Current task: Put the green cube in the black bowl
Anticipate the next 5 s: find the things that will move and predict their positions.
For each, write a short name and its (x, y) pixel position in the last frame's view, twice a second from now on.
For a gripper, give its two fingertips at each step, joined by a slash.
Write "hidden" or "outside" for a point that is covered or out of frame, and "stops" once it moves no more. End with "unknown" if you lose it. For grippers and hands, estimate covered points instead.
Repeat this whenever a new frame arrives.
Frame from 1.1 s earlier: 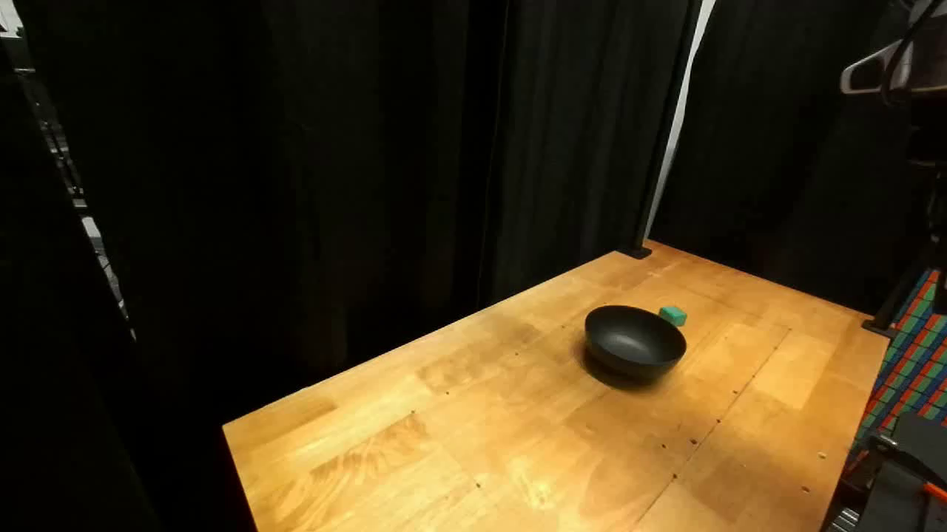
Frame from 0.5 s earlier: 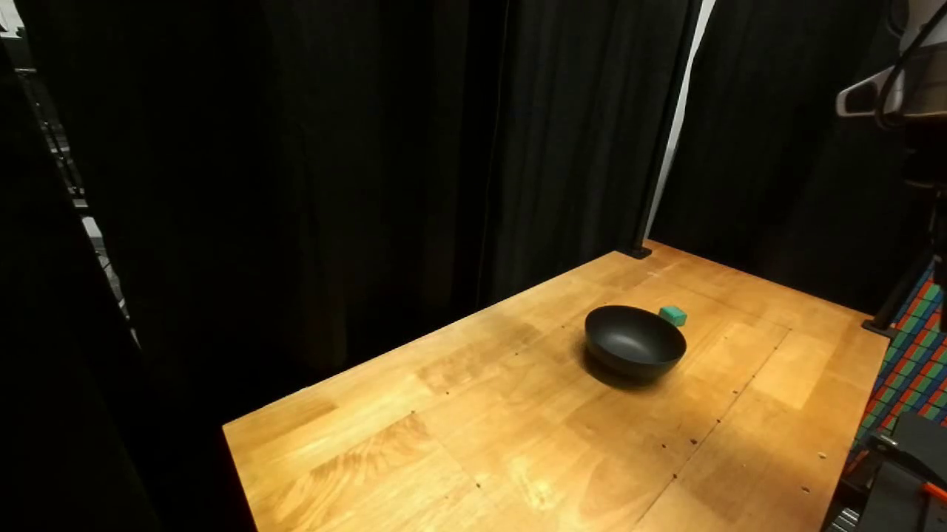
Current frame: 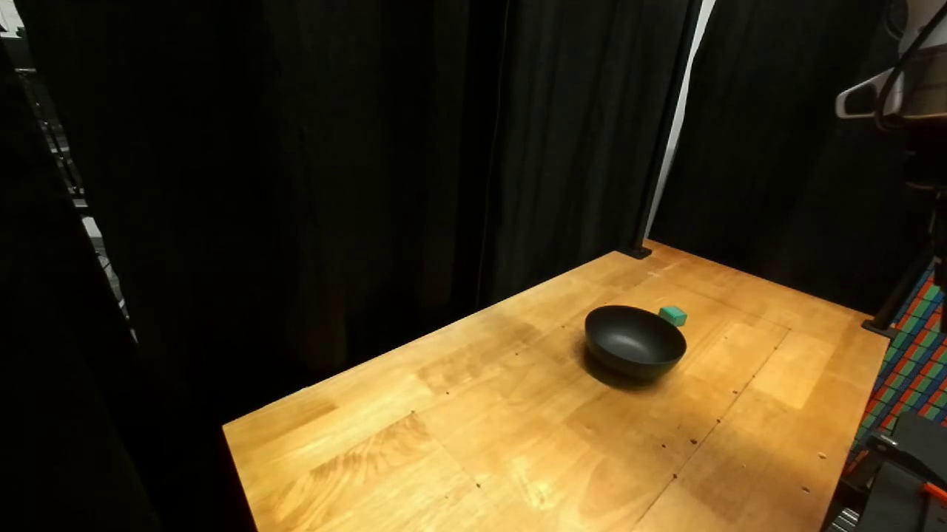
gripper: outside outside outside outside outside outside (946, 289)/outside (927, 301)/(918, 343) (926, 300)/(917, 342) (926, 300)/(917, 342) (911, 266)/(882, 312)

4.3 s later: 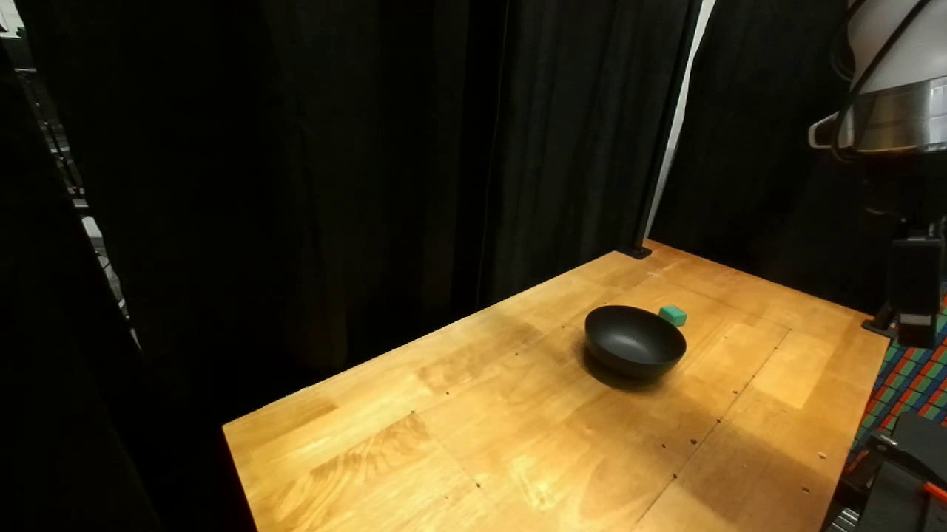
green cube: (673, 316) (673, 316) (673, 316) (673, 316) (673, 316) (673, 316) (673, 316) (673, 316) (672, 316) (667, 311) (657, 276)
gripper: (926, 300)/(917, 342) (924, 296)/(912, 338) (885, 248)/(834, 293) (802, 272)/(738, 296) (768, 296)/(708, 303) (749, 307)/(694, 307) (743, 311)/(692, 306) (702, 316)/(668, 301) (690, 323)/(671, 306) (682, 320)/(673, 310) (673, 286)/(659, 278)

